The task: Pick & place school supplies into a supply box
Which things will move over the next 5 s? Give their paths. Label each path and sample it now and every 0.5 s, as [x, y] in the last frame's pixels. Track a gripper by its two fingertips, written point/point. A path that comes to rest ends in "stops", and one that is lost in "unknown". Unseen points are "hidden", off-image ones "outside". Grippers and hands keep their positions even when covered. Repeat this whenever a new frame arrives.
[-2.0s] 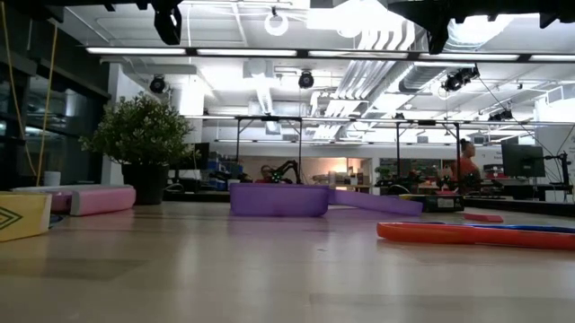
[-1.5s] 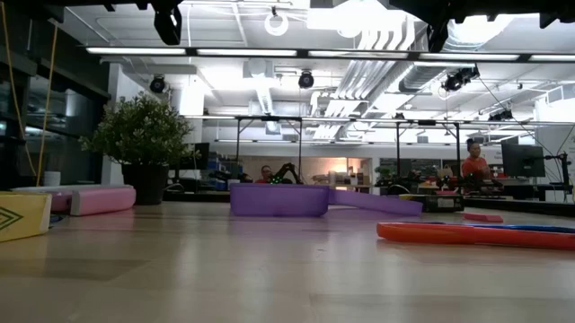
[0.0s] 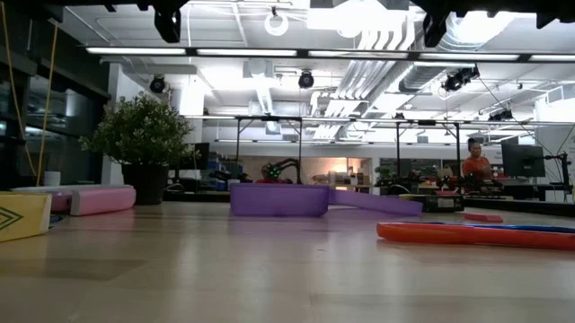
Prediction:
robot's right gripper: outside outside outside outside outside [442, 8]/[442, 8] [476, 95]/[475, 97] [548, 168]/[520, 188] [528, 228]/[512, 231] [532, 241]/[513, 240] [528, 243]/[524, 242]

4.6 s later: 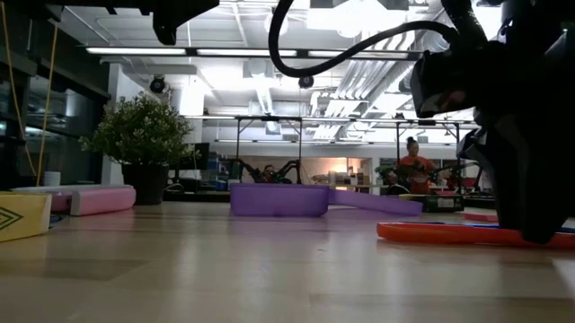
orange scissors: [494, 236] [492, 235] [486, 123] [389, 42] [341, 15] hidden hidden hidden hidden hidden hidden
robot's right gripper: [535, 242]/[517, 241] [528, 242]/[525, 242] [514, 148]/[514, 149] [395, 51]/[395, 51] [339, 16]/[339, 16] [337, 25]/[337, 25] outside outside outside outside outside

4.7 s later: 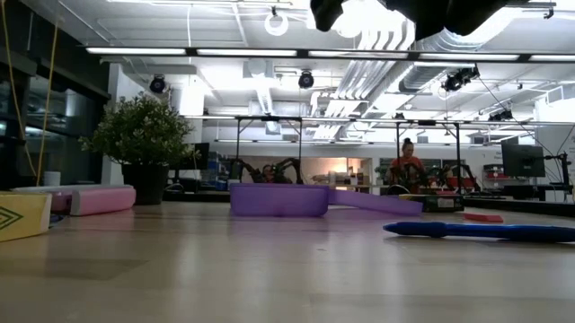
orange scissors: hidden hidden hidden [242, 8] [256, 43] [271, 117] [267, 170] [271, 186] [272, 195] stops
robot's left gripper: outside outside outside outside outside [271, 133]/[273, 131] [269, 162]/[271, 159] [264, 164]/[273, 158] [269, 109]/[277, 98] outside outside
robot's right gripper: outside outside outside/[324, 5] [332, 2]/[332, 17] [332, 1]/[332, 17] [332, 3]/[333, 21] [332, 3]/[333, 21] [332, 3]/[333, 21] outside/[331, 10] [293, 46]/[296, 56] [249, 153]/[249, 153]

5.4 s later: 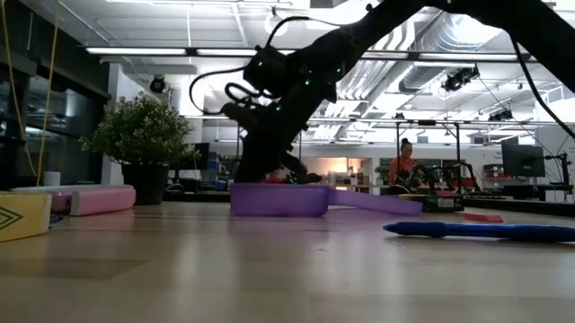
orange scissors: [271, 196] [271, 196] [271, 196] [272, 197] [276, 198] [280, 199] [280, 200] [284, 201] [285, 201] [285, 202] [287, 205]
robot's right gripper: [237, 184]/[237, 184] [241, 195]/[241, 195] [241, 195]/[241, 195] [239, 201]/[239, 201] [244, 200]/[244, 200] [263, 194]/[263, 194] [267, 199]/[267, 199] [279, 204]/[279, 204] [277, 196]/[277, 196] [272, 202]/[272, 202] [297, 206]/[297, 206]

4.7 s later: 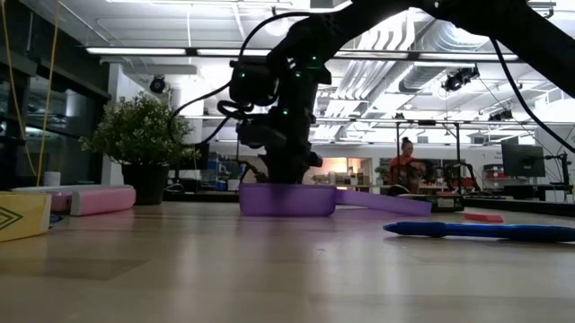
green and yellow crayon box: [431, 203] [431, 203] [431, 203] [431, 203] [431, 203] [431, 203] [431, 203] [431, 203] [428, 203] [425, 196] [424, 169]
robot's right gripper: [278, 203]/[278, 203] [299, 206]/[299, 206] [308, 141]/[308, 141] [337, 17]/[337, 17] outside [361, 54]/[362, 56] [446, 159]/[465, 161] [439, 195]/[455, 198] [430, 200]/[443, 204] [438, 202]/[439, 202] [436, 158]/[436, 158]

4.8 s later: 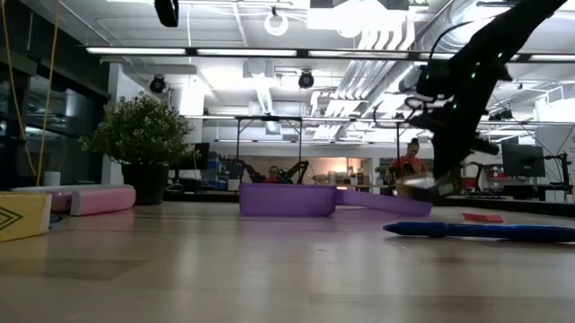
green and yellow crayon box: [426, 187] [421, 143] [412, 125] [403, 108] [373, 76] [338, 61] [313, 84] [290, 139] [282, 183] [283, 191] [283, 191]
robot's right gripper: [438, 179]/[438, 179] [433, 137]/[433, 137] [433, 126]/[433, 126] [418, 105]/[418, 105] [396, 82]/[396, 82] [345, 41]/[345, 41] [338, 65]/[338, 65] [302, 138]/[302, 138] [295, 181]/[295, 181] stops

